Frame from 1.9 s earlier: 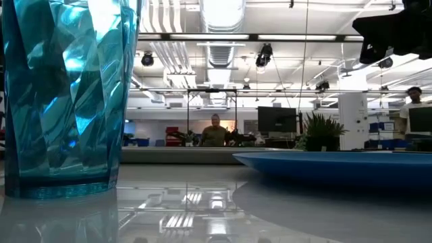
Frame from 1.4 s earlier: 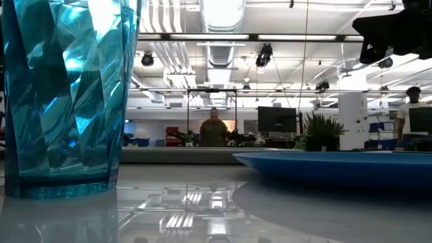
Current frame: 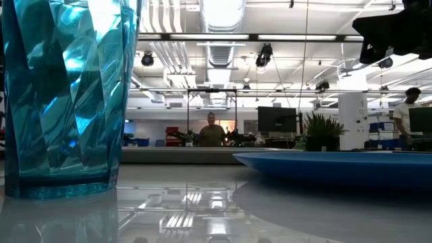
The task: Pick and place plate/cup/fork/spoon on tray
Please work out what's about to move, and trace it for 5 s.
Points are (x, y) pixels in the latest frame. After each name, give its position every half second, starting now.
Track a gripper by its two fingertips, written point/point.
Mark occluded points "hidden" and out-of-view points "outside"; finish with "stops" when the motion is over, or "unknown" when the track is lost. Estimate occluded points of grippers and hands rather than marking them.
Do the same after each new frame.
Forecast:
robot's left gripper: (79, 99)/(73, 98) (79, 99)/(73, 98) (79, 98)/(73, 98) (85, 100)/(80, 99) (103, 9)/(99, 5) outside outside outside outside outside outside
robot's right gripper: (352, 38)/(352, 38) (352, 38)/(352, 38) (352, 38)/(352, 38) (352, 38)/(352, 38) (353, 36)/(352, 36) (347, 35)/(347, 35) outside outside outside outside outside

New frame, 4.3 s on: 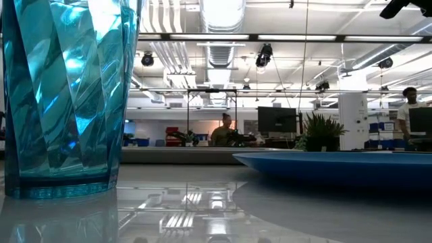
translucent blue cup: (69, 92) (69, 92) (69, 92) (69, 92) (69, 92) (69, 92) (69, 92) (69, 92) (57, 81) (106, 81) (172, 84)
robot's left gripper: outside outside outside outside outside outside outside outside outside outside (174, 60)/(174, 60)

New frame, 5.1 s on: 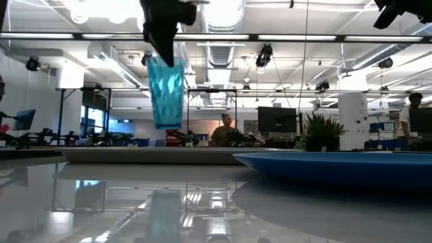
translucent blue cup: (166, 92) (151, 114) (147, 118) (146, 122) (144, 123) stops
robot's left gripper: (169, 67)/(169, 67) (155, 93)/(155, 93) (152, 100)/(152, 100) (154, 105)/(154, 105) (152, 106)/(154, 107) (152, 91)/(156, 91) (150, 73)/(155, 72) (151, 82)/(155, 82) (150, 95)/(153, 95) (150, 100)/(153, 101) (155, 83)/(159, 83)

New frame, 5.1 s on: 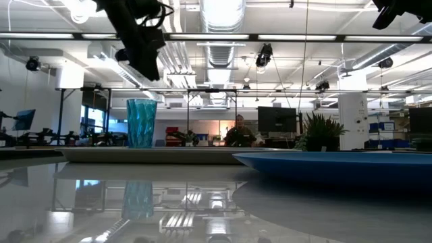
robot's left gripper: (153, 78)/(157, 78) (146, 87)/(154, 87) (143, 95)/(150, 95) (142, 104)/(149, 105) (146, 104)/(147, 104) (154, 96)/(154, 96) (151, 99)/(152, 99) (149, 91)/(153, 91) (172, 34)/(175, 30) (165, 9)/(165, 1) (161, 9)/(160, 2)
robot's right gripper: outside outside outside outside outside outside outside outside outside (330, 54)/(330, 55) (374, 107)/(374, 107)

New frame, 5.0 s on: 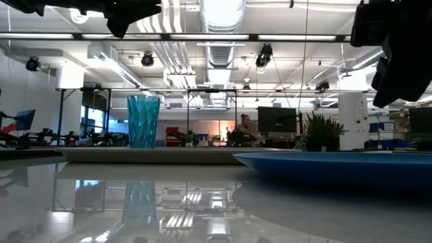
blue plate: (351, 168) (351, 168) (351, 168) (351, 168) (353, 161) (349, 164) (329, 146) (280, 129) (232, 113) (212, 128) (205, 141)
robot's left gripper: (161, 9)/(160, 2) (162, 14)/(161, 7) (161, 17)/(160, 11) (160, 19)/(160, 13) (161, 20)/(160, 13) (160, 20)/(160, 13) (161, 18)/(160, 12) (161, 11)/(161, 5) (158, 4)/outside stops
robot's right gripper: (374, 107)/(374, 107) (367, 117)/(365, 122) (347, 144)/(345, 142) (349, 160)/(348, 162) (346, 169)/(346, 170) (340, 143)/(340, 143) (320, 93)/(320, 93) (291, 73)/(291, 73) (256, 78)/(256, 78) (233, 100)/(233, 100) (234, 120)/(235, 120)

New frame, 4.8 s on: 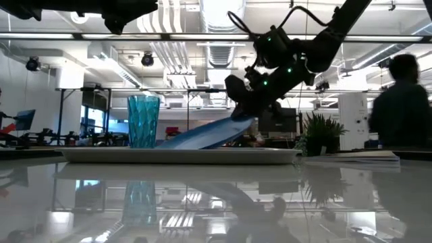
blue plate: (204, 136) (206, 150) stops
wooden-handled utensil: hidden hidden hidden hidden hidden hidden hidden hidden (426, 146) (370, 120) (301, 88)
robot's left gripper: (157, 6)/outside (157, 6)/outside (159, 11)/(159, 5) (160, 17)/(160, 11) (160, 17)/(160, 11) (160, 16)/(160, 10) (160, 16)/(160, 10) (160, 16)/(160, 10) (160, 16)/(160, 10) (160, 16)/(160, 10) (156, 8)/(155, 2)
robot's right gripper: (234, 116)/(235, 116) (234, 120)/(238, 121) (237, 73)/(240, 76) (296, 62)/(298, 67) outside outside outside outside outside (410, 111)/(412, 112) (282, 97)/(283, 97)

